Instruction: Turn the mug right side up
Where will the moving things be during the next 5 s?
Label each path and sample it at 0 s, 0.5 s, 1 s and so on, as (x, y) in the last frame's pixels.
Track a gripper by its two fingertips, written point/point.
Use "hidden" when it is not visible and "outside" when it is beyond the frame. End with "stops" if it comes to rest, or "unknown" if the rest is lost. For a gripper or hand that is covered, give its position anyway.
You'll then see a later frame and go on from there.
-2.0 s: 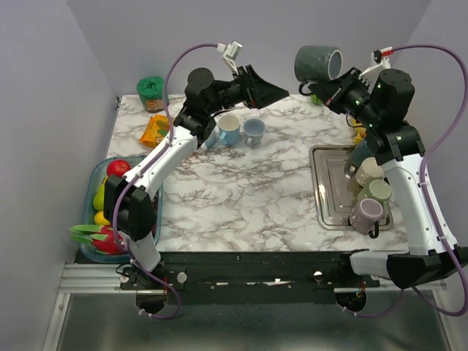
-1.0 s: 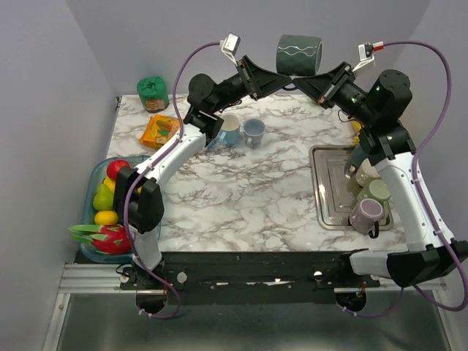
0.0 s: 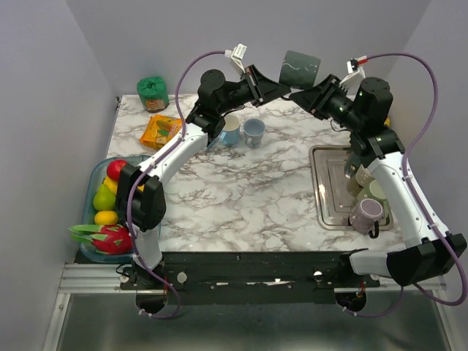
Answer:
dark gray mug: (299, 71) (276, 103) (280, 121) (276, 132) stops
robot's left gripper: (287, 88)/(288, 87) (268, 112)/(270, 111) (274, 128)/(277, 128) (270, 140)/(272, 140) (269, 141)/(273, 142) (266, 144)/(280, 147) (265, 126)/(286, 131) (246, 127)/(269, 135) (245, 144)/(267, 150) (235, 156)/(258, 161) (228, 164)/(250, 170)
robot's right gripper: (290, 96)/(295, 98) (299, 125)/(312, 130) (305, 140)/(319, 146) (308, 150)/(323, 156) (311, 157)/(327, 164) (315, 161)/(332, 168) (339, 166)/(362, 175) (349, 184)/(373, 190) (351, 199)/(372, 215) (358, 200)/(378, 219) (366, 195)/(385, 215)

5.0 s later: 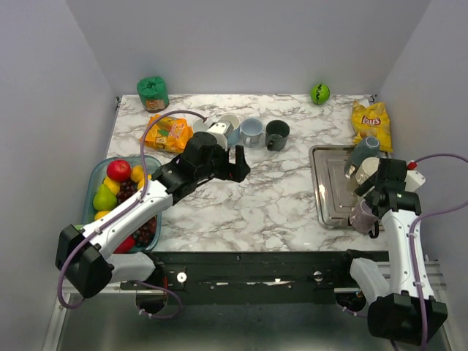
purple mug: (366, 216) (366, 216) (355, 211) (345, 207) (341, 199) (343, 193) (346, 188) (322, 155) (298, 136) (294, 131) (298, 129)
robot's left gripper: (228, 164)/(250, 169) (226, 167)/(248, 174) (225, 167)/(246, 174) (221, 168)/(243, 175) (219, 170)/(241, 175) (218, 170)/(240, 176) (219, 171)/(240, 176) (225, 169)/(246, 173) (267, 156)/(280, 159) (288, 153)/(294, 152) (294, 150)/(295, 149)
robot's right gripper: (365, 195)/(385, 215) (366, 195)/(384, 216) (354, 194)/(369, 215) (342, 193)/(356, 212) (326, 195)/(342, 207) (339, 198)/(344, 201) (338, 194)/(340, 195) (320, 166)/(322, 167) (301, 151)/(302, 151) stops

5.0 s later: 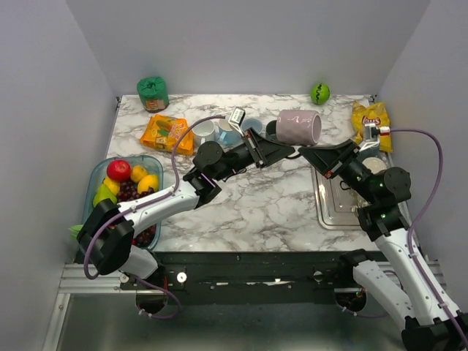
purple mug: (298, 129) (298, 131) (252, 141) (214, 153) (191, 166) (186, 168) stops
robot's left gripper: (294, 149)/(295, 148) (288, 148)/(289, 148) (255, 150)/(258, 150) (206, 164)/(209, 163) (189, 178)/(192, 177) (181, 179)/(198, 175) (175, 167)/(199, 159) (183, 151)/(208, 148) (190, 155)/(214, 153) (190, 155)/(214, 153) (188, 160)/(212, 157)
robot's right gripper: (299, 149)/(300, 148) (296, 153)/(298, 152) (294, 161)/(302, 165) (302, 171)/(320, 181) (315, 167)/(337, 177) (338, 169)/(363, 179) (354, 177)/(380, 189) (366, 186)/(388, 202) (380, 189)/(395, 211) (392, 196)/(399, 218) (392, 198)/(398, 220)

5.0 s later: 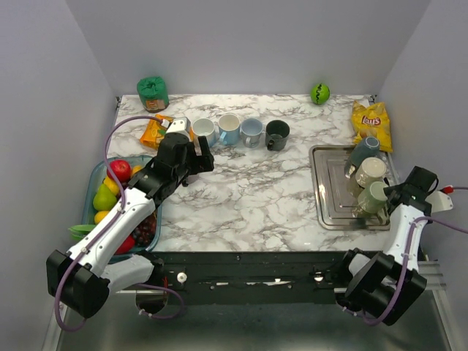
light green mug: (374, 197) (372, 197) (371, 197) (363, 194) (361, 193) (361, 193) (361, 193) (361, 193) (361, 192) (341, 175) (308, 150)
robot's left gripper: (188, 160)/(212, 157) (188, 161)/(212, 159) (189, 166)/(212, 164) (189, 166)/(212, 163) (189, 165)/(211, 161) (186, 163)/(207, 158) (186, 163)/(207, 158) (185, 163)/(206, 158) (185, 163)/(205, 158) (186, 164)/(206, 159) (216, 158)/(230, 155)
robot's right gripper: (392, 198)/(398, 220) (399, 204)/(403, 227) (387, 208)/(391, 229) (364, 203)/(368, 218) (375, 189)/(384, 205) (351, 192)/(364, 206) (349, 201)/(359, 208) (354, 196)/(361, 201) (358, 199)/(358, 199) (342, 185)/(342, 185) (311, 161)/(311, 161)

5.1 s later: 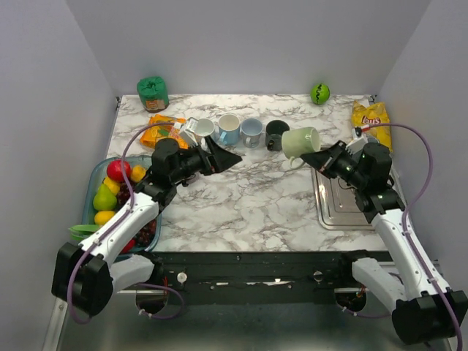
light green mug: (301, 144) (271, 134) (270, 127) (273, 129) (278, 136) (278, 139) (280, 142) (283, 143) (283, 143) (275, 145) (247, 153)
robot's left gripper: (229, 160)/(241, 158) (260, 151)/(269, 148) (264, 150)/(270, 144) (271, 148)/(273, 144) (274, 155)/(276, 150) (272, 160)/(275, 154) (274, 159)/(275, 151) (274, 158)/(275, 153) (275, 157)/(275, 156) (268, 161)/(269, 160) (233, 162)/(235, 162)
robot's right gripper: (303, 157)/(303, 157) (277, 146)/(277, 146) (272, 140)/(272, 140) (272, 138)/(272, 138) (275, 145)/(275, 145) (274, 150)/(274, 150) (276, 154)/(276, 154) (279, 158)/(279, 158) (279, 158)/(279, 158) (274, 166)/(275, 167) (275, 174)/(282, 180)

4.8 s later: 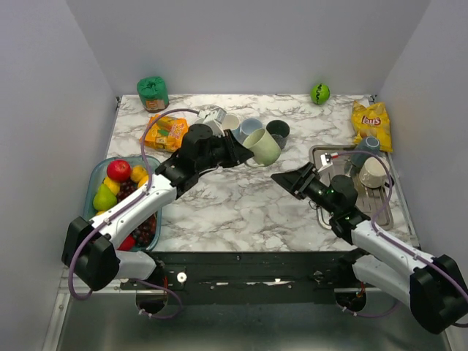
light green mug: (262, 148) (224, 161) (210, 164) stops
robot's left gripper: (250, 153)/(252, 153) (211, 175)/(214, 175) (208, 169)/(211, 169) (206, 173)/(217, 173) (198, 159)/(222, 158) (196, 148)/(221, 150) (203, 156)/(227, 159) (207, 160)/(231, 164) stops
robot's right gripper: (272, 175)/(278, 180) (277, 174)/(285, 181) (281, 175)/(291, 181) (300, 176)/(319, 186) (327, 160)/(350, 172) (364, 169)/(387, 182) (392, 176)/(403, 186) (399, 174)/(407, 182) (389, 181)/(391, 182) (368, 187)/(370, 189) (362, 182)/(373, 191)

